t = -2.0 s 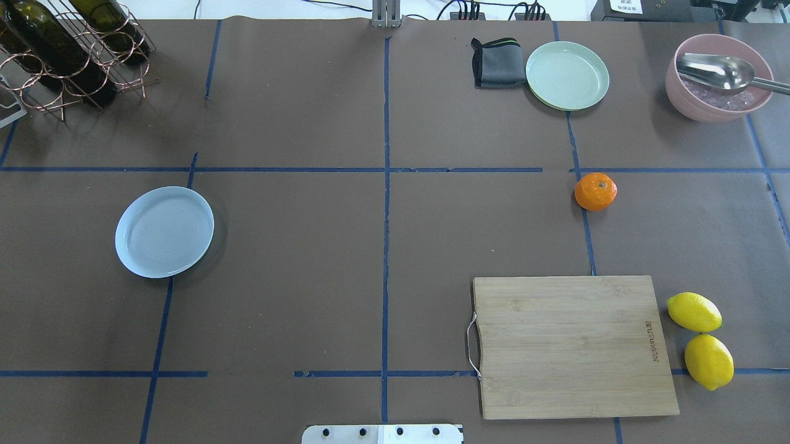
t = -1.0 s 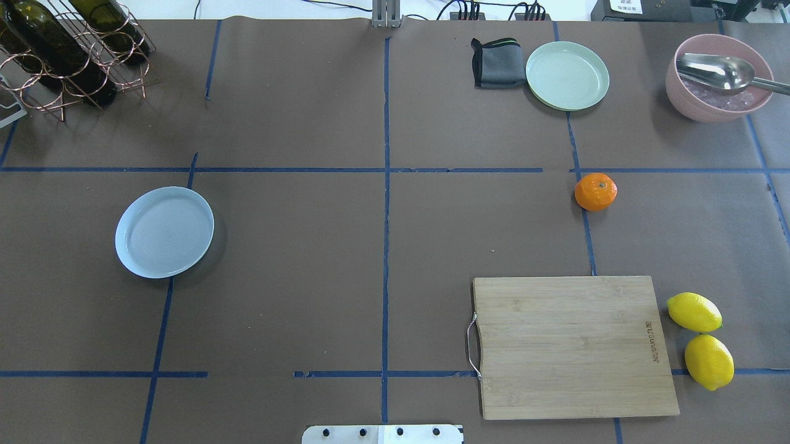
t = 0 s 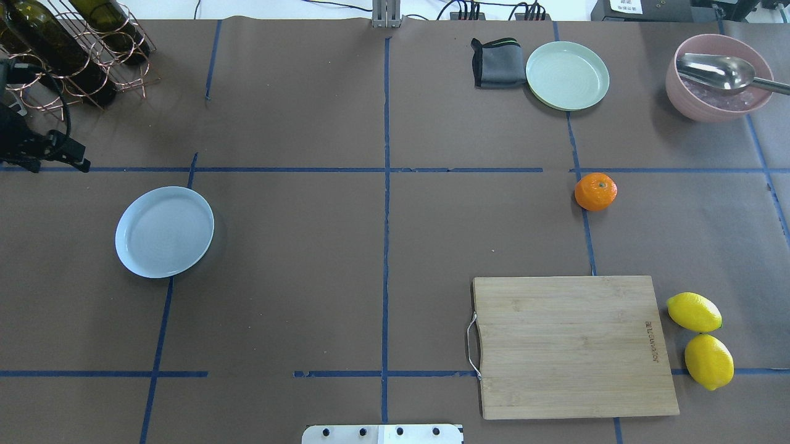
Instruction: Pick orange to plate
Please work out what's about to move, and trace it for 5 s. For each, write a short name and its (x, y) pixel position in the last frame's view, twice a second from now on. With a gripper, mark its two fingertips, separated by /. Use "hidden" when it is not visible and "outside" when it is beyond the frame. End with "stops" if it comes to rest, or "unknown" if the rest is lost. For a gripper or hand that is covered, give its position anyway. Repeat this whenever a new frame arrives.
light blue plate: (164, 232) (164, 232) (164, 232) (164, 232) (164, 232) (166, 231) (166, 219) (166, 183) (215, 134) (323, 162) (382, 196)
robot's left gripper: (38, 167)/(84, 168) (79, 209)/(123, 204) (87, 215)/(131, 210) (100, 227)/(142, 225) (111, 233)/(139, 232) (123, 232)/(131, 232) (120, 232)/(122, 232) (96, 196)/(98, 196) (160, 134)/(162, 134) (278, 179)/(279, 178) (335, 215)/(336, 215)

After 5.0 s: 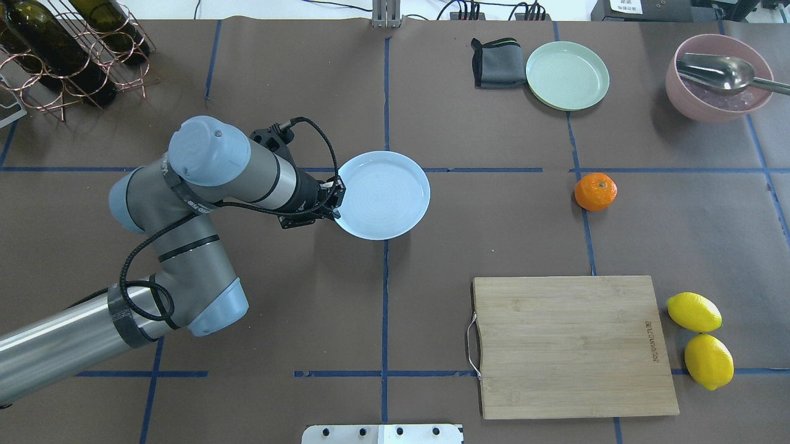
light blue plate: (381, 195) (387, 214) (386, 222) stops
orange: (595, 191) (595, 191) (595, 191) (595, 191) (595, 191) (595, 191) (595, 191) (595, 191) (596, 191) (592, 192) (579, 179)
robot's left gripper: (334, 214)/(335, 213) (344, 232)/(345, 232) (333, 233)/(346, 227) (298, 215)/(338, 196) (250, 181)/(298, 170) (179, 131)/(235, 127) (121, 107)/(182, 108) stops
robot's right gripper: outside outside outside (777, 140)/outside (717, 148)/(762, 150) (643, 164)/(687, 159) (593, 178)/(636, 169) (579, 190)/(619, 179) (577, 199)/(617, 188) (571, 198)/(608, 188) (560, 184)/(591, 175)

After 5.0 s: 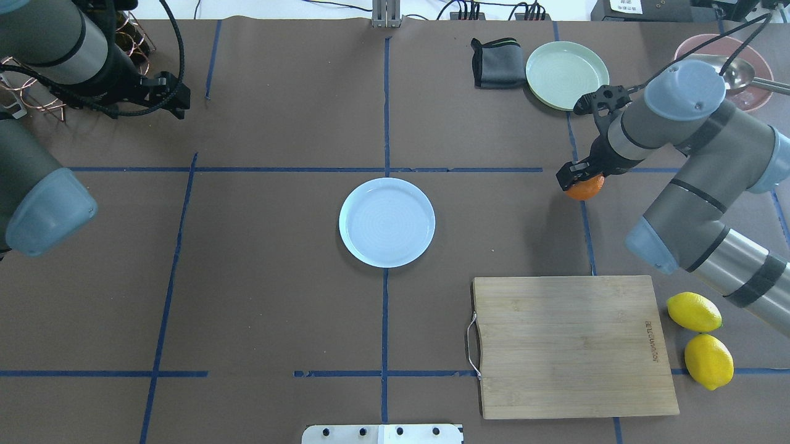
orange: (583, 181) (527, 162) (444, 183) (405, 212) (393, 217) stops
robot's left gripper: (119, 112)/(179, 113) (91, 100)/(152, 112) (25, 89)/(84, 110) outside/(53, 109) outside/(46, 106) outside/(45, 106) outside/(18, 94) outside outside outside outside
robot's right gripper: (562, 186)/(594, 177) (508, 165)/(542, 158) (423, 185)/(459, 181) (384, 216)/(420, 212) (374, 219)/(409, 215) (364, 215)/(408, 211) (372, 183)/(420, 182) (453, 144)/(506, 140) (584, 115)/(636, 108) (717, 116)/(766, 101) outside

